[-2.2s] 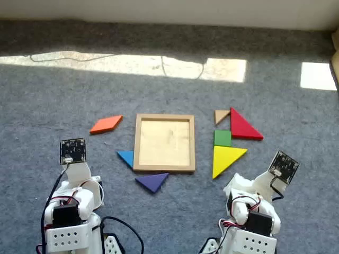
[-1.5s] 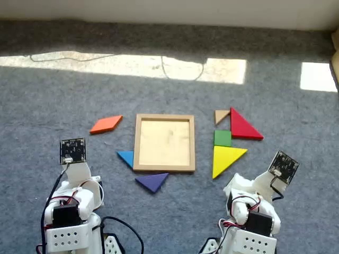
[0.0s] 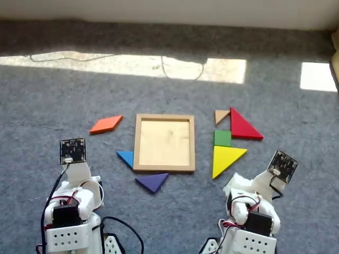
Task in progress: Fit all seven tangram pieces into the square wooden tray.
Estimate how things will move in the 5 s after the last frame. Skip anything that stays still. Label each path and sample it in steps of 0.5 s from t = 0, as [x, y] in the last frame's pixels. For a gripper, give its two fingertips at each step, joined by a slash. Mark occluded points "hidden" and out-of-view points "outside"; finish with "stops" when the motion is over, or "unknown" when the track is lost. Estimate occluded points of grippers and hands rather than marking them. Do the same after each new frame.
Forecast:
large red triangle: [243, 127] [243, 127] [243, 127] [243, 127] [243, 127] [247, 128] [259, 130] [263, 133] [225, 127] [187, 121] [164, 120]
right gripper: [237, 188]/[240, 189] [246, 173]/[250, 174] [253, 134]/[259, 134] [237, 116]/[251, 117] [233, 125]/[253, 121] [237, 128]/[259, 123] [249, 128]/[269, 128] [253, 130]/[271, 132] [222, 128]/[233, 123] [190, 126]/[195, 114] [171, 129]/[172, 112]

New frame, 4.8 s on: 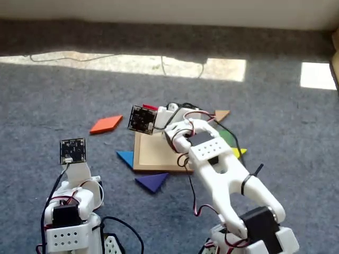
large red triangle: [164, 117] [165, 125] hidden [166, 131] stops
right gripper: [171, 125]/[173, 109] [170, 134]/[172, 117] [168, 138]/[177, 121] [173, 141]/[191, 132] [213, 147]/[235, 155] [215, 151]/[238, 161] [214, 153]/[238, 165] [213, 155]/[237, 167] [213, 156]/[236, 167] [216, 155]/[235, 164] [217, 150]/[239, 159]

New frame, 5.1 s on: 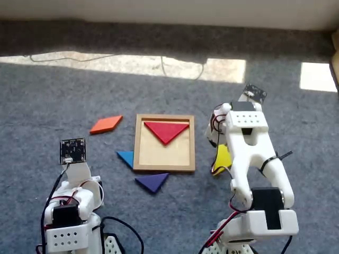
large yellow triangle: [228, 158] [229, 158] [232, 158] [232, 159] [232, 159] [231, 159] [231, 160] [231, 160] [227, 163] [226, 166] [225, 167]
right gripper: [218, 149]/[240, 158] [218, 154]/[239, 166] [224, 150]/[239, 166] [225, 148]/[241, 165] [224, 149]/[241, 165] [224, 149]/[240, 165] [224, 149]/[240, 164] [225, 148]/[240, 162] [226, 148]/[239, 160] [219, 149]/[238, 158] [212, 158]/[236, 160]

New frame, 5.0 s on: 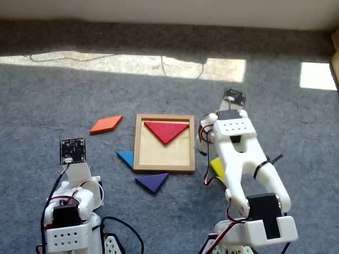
right gripper: [212, 158]/[236, 160] [212, 162]/[237, 167] [213, 163]/[238, 169] [212, 166]/[237, 170] [213, 167]/[238, 169] [212, 159]/[237, 160] [211, 164]/[238, 165] [211, 168]/[238, 170] [211, 163]/[238, 167] [211, 158]/[238, 164] [211, 157]/[239, 164]

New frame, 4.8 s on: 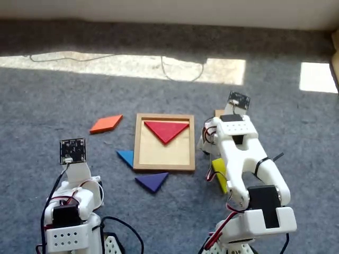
large yellow triangle: [227, 168] [227, 168] [226, 169] [226, 169] [226, 169] [226, 169] [226, 169] [225, 167] [224, 162] [222, 157] [201, 151]
right gripper: [211, 156]/[238, 162] [211, 160]/[239, 167] [211, 165]/[238, 171] [210, 167]/[236, 172] [210, 168]/[235, 173] [210, 167]/[235, 171] [210, 166]/[234, 171] [210, 164]/[233, 167] [208, 159]/[232, 161] [207, 154]/[231, 156] [186, 151]/[210, 150]

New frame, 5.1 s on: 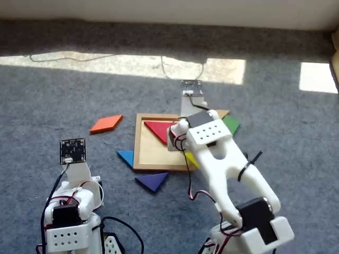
large yellow triangle: [195, 150] [188, 144] [188, 145] [188, 146] [187, 146] [184, 142] [182, 140] stops
right gripper: [181, 150]/[204, 149] [172, 144]/[196, 142] [173, 148]/[196, 144] [174, 152]/[196, 146] [174, 152]/[197, 145] [173, 147]/[197, 140] [181, 140]/[205, 134] [200, 132]/[224, 126] [213, 128]/[234, 119] [215, 132]/[232, 119] [219, 132]/[236, 119]

